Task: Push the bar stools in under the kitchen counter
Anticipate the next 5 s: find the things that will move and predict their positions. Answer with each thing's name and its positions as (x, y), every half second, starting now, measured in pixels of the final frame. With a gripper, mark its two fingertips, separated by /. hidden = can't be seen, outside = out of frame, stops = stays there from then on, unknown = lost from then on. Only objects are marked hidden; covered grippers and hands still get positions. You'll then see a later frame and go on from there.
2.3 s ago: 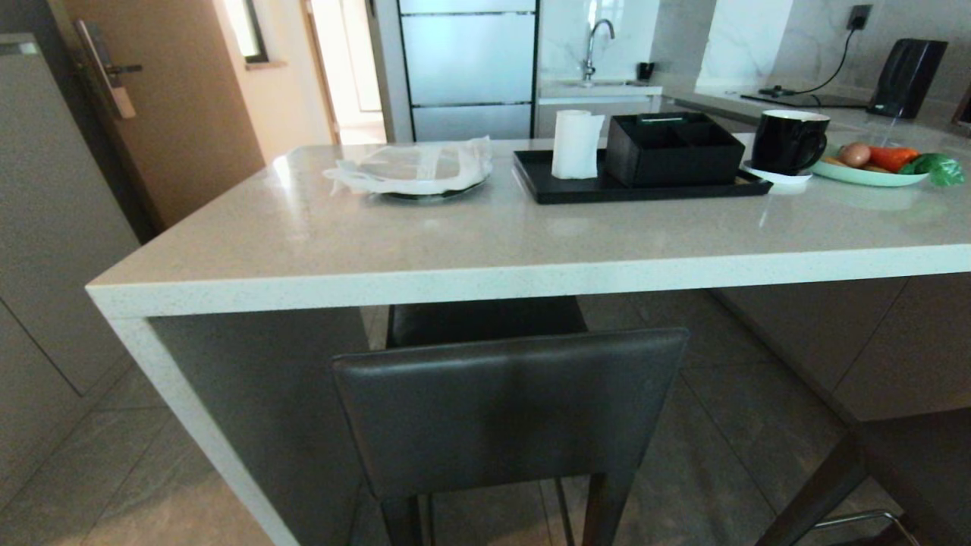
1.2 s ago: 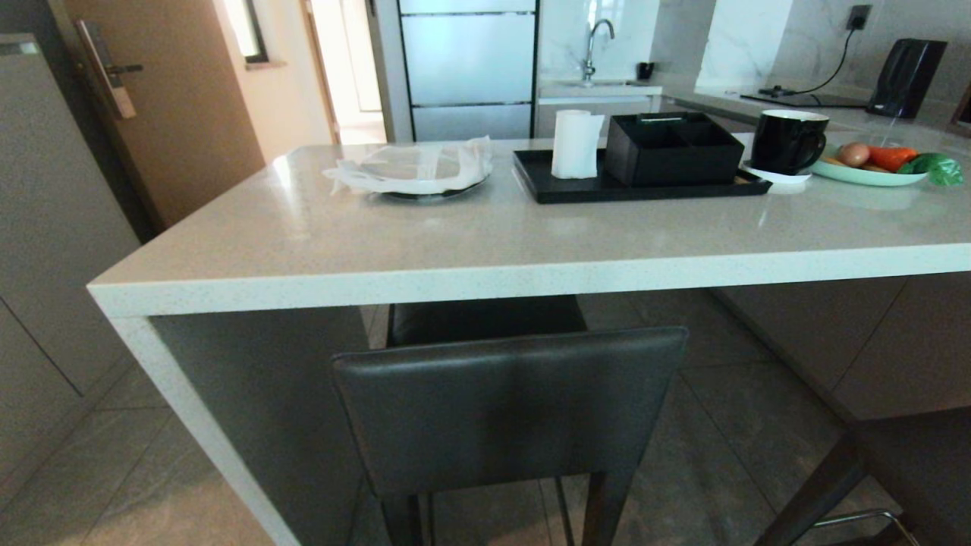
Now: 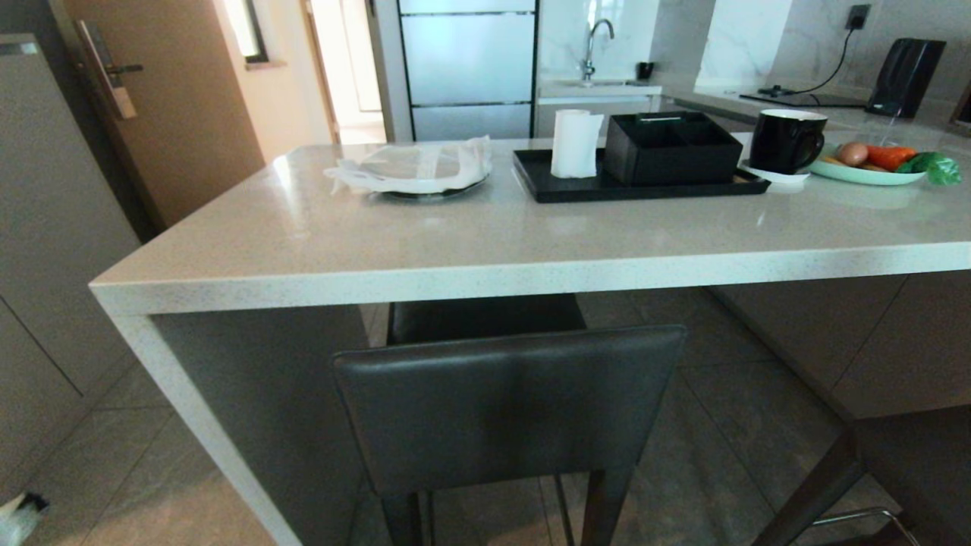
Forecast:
robot's left gripper: outside/(32, 492) (214, 426)/(242, 508) (286, 411)/(319, 464) (322, 391)/(347, 436) (360, 401)/(383, 446) (358, 390)/(382, 430) (344, 376)/(371, 409) (367, 360)/(389, 395) (372, 351)/(390, 390) (389, 338)/(405, 380) (404, 342)/(420, 388)
robot's right gripper: outside (887, 465)/(923, 406) (811, 465)/(827, 403) (740, 469)/(754, 412) (690, 441)/(703, 392) (664, 417)/(683, 375) (643, 391)/(664, 357) (619, 361)/(640, 330) (595, 373)/(614, 336) stops

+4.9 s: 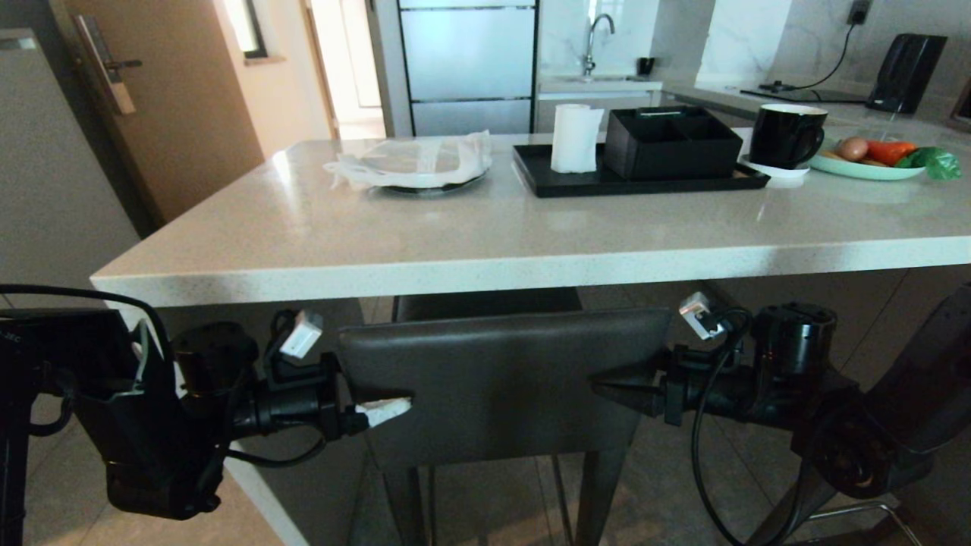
dark leather bar stool: (910, 488) (907, 486) (889, 452) (872, 421) (857, 395) (843, 376) (837, 370) stops
robot's left gripper: (404, 342)/(420, 388) (406, 345)/(422, 389) (406, 344)/(423, 389) (409, 344)/(425, 390) (404, 352)/(421, 399) (396, 353)/(416, 399) (397, 352)/(416, 398) (406, 361)/(426, 410) (425, 382)/(445, 441) (408, 375)/(430, 426) (370, 367)/(394, 411)
robot's right gripper: (597, 373)/(616, 336) (596, 373)/(615, 336) (596, 372)/(615, 335) (596, 373)/(615, 336) (595, 372)/(614, 335) (596, 378)/(615, 339) (598, 378)/(616, 339) (597, 378)/(616, 339) (596, 380)/(615, 342) (593, 385)/(612, 345) (627, 367)/(647, 337)

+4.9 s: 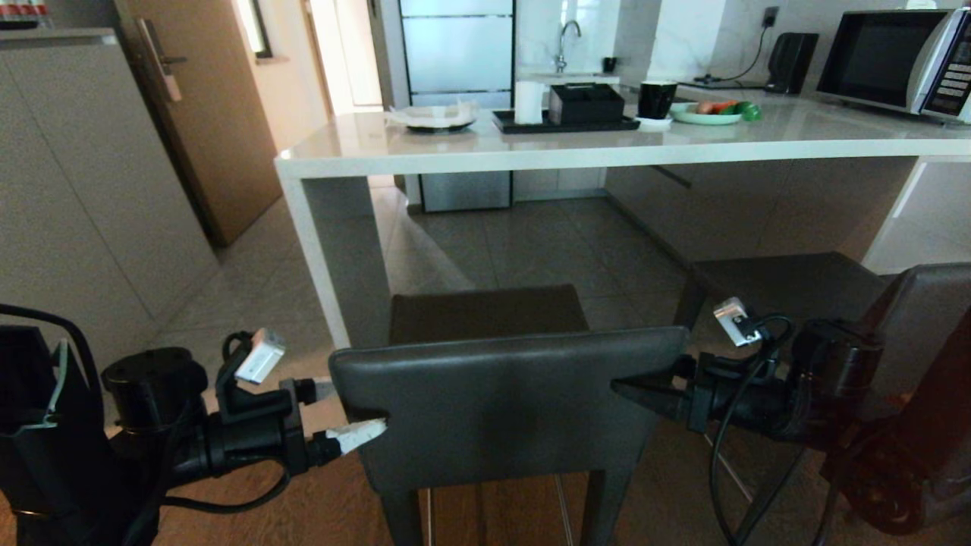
robot's left gripper: (374, 366)/(397, 410) (353, 395)/(375, 444) (265, 363)/(301, 404) (152, 288)/(237, 278) (64, 239)/(170, 223) outside outside outside outside outside outside
robot's right gripper: (620, 368)/(640, 337) (679, 380)/(695, 350) (749, 329)/(790, 314) (808, 261)/(897, 254) (869, 219)/(963, 220) outside outside outside outside outside outside

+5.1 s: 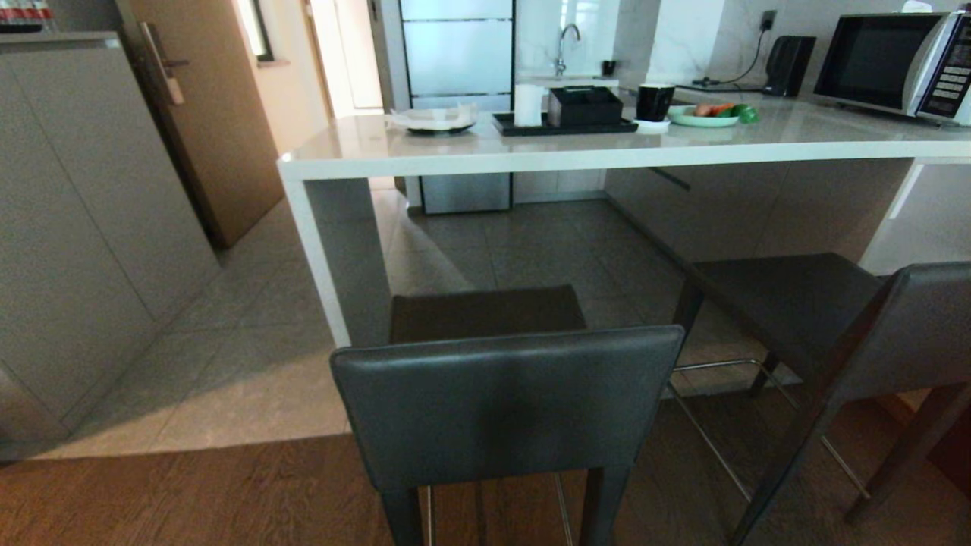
dark leather bar stool: (504, 417) (504, 417) (504, 417) (504, 417) (504, 417) (502, 417) (469, 415) (434, 414) (362, 414) (303, 414) (246, 414)
dark leather bar stool: (834, 367) (834, 367) (834, 367) (834, 367) (834, 367) (834, 367) (823, 366) (812, 365) (788, 365) (748, 367) (705, 368)

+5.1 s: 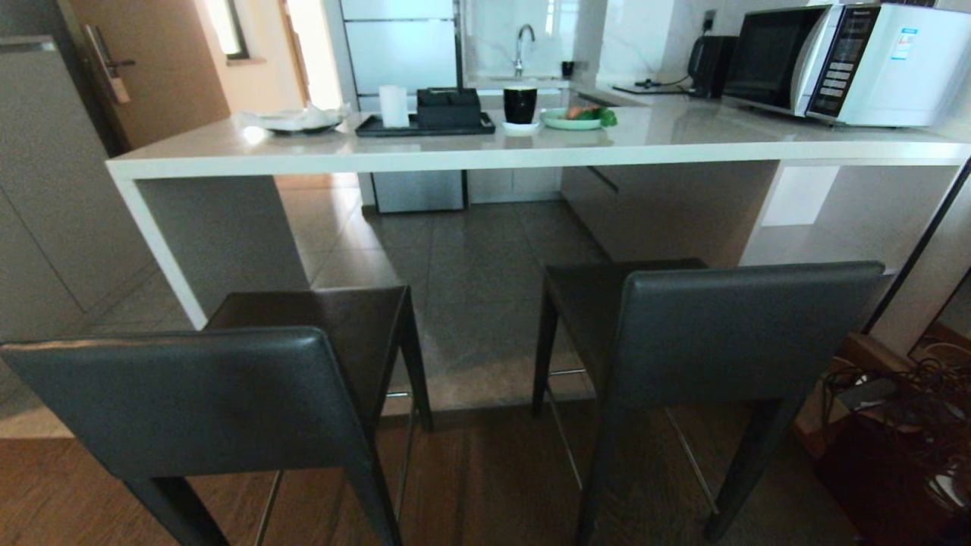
dark leather bar stool: (238, 414) (192, 413) (159, 413) (138, 413) (132, 413) (131, 413) (126, 422) (121, 432) stops
dark leather bar stool: (699, 369) (660, 372) (611, 373) (556, 374) (544, 375) (543, 375) (552, 395) (561, 416) stops

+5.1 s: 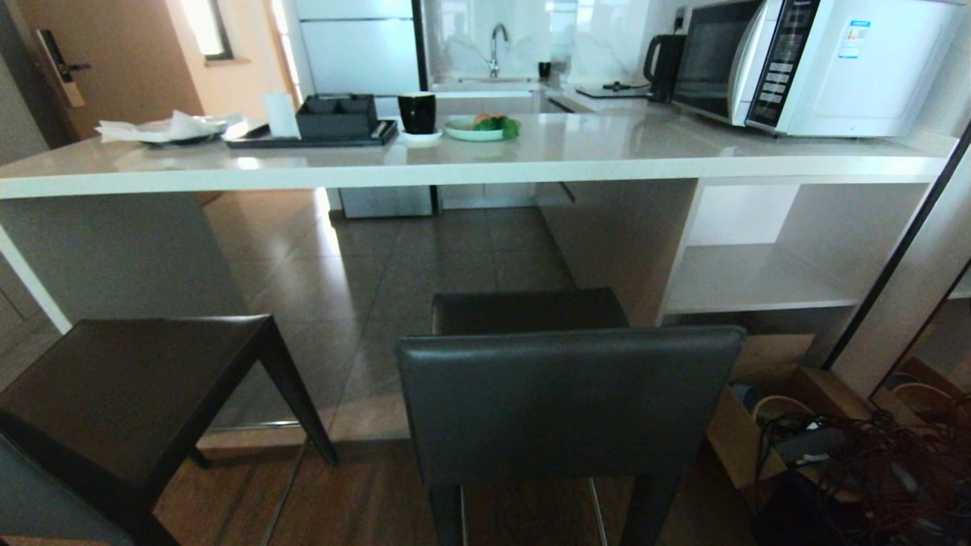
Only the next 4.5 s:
robot's left gripper: outside outside/(70, 464) (225, 386)/(269, 464) (329, 374)/(368, 440) (399, 357)/(439, 407) (410, 363)/(452, 403) (426, 356)/(468, 398) (426, 350)/(471, 386) (431, 352)/(479, 388) (435, 348)/(483, 385)
robot's right gripper: outside outside (890, 459)/(929, 395) (812, 357)/(848, 321) (814, 397)/(788, 339) (778, 377)/(750, 330) (744, 375)/(728, 326) (707, 383)/(686, 337) (688, 377)/(666, 330) (686, 375)/(665, 329)

